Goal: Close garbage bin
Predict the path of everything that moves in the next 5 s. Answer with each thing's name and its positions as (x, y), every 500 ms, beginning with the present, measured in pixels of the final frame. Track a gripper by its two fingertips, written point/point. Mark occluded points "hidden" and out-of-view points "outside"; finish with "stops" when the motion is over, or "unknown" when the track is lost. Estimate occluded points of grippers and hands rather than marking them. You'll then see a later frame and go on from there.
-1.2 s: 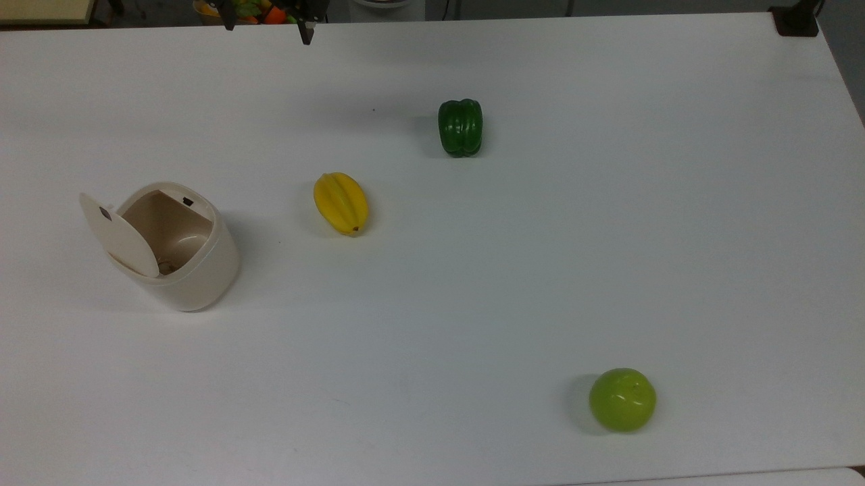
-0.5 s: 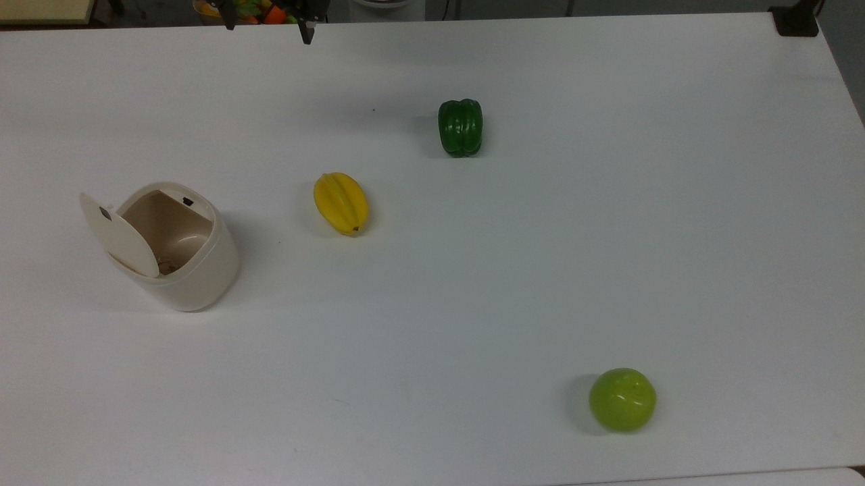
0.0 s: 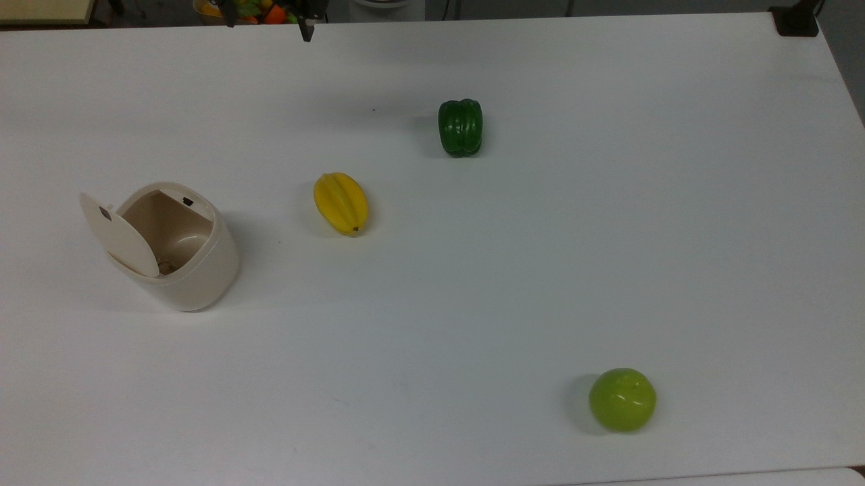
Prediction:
gripper: (238, 26)/(307, 39) (239, 27)/(305, 39) (252, 29)/(281, 35) (253, 28)/(262, 30) (236, 35)/(245, 37) (183, 60)/(191, 63) (109, 89)/(116, 93) (66, 158)/(72, 163) (67, 211)/(72, 217) (78, 223)/(83, 228) (109, 218)/(115, 224)

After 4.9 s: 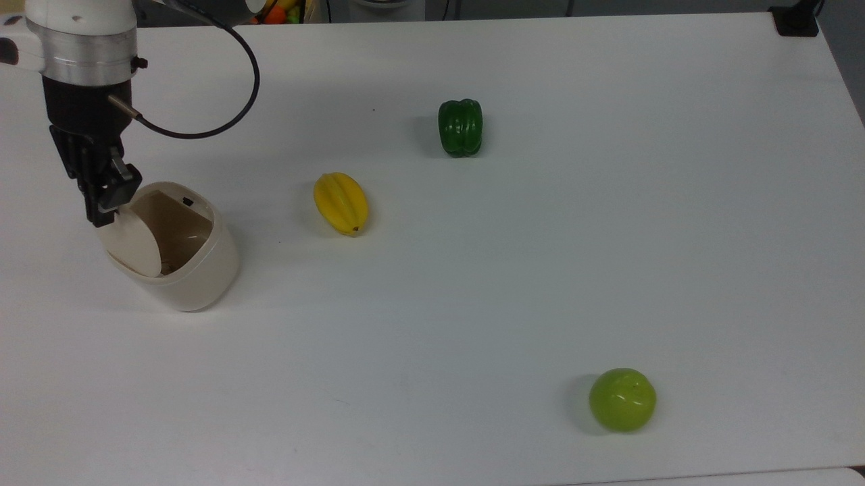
white garbage bin lid: (128, 234) (146, 230) (154, 229) stops
gripper: (101, 220)/(106, 225) (142, 212)/(148, 217) (176, 218)/(182, 222) (184, 219)/(191, 223) (186, 219)/(192, 223) (185, 219)/(191, 223) (179, 217)/(185, 221) (184, 170)/(196, 177) (252, 108)/(271, 116) (304, 77)/(329, 83) (296, 47)/(352, 56)

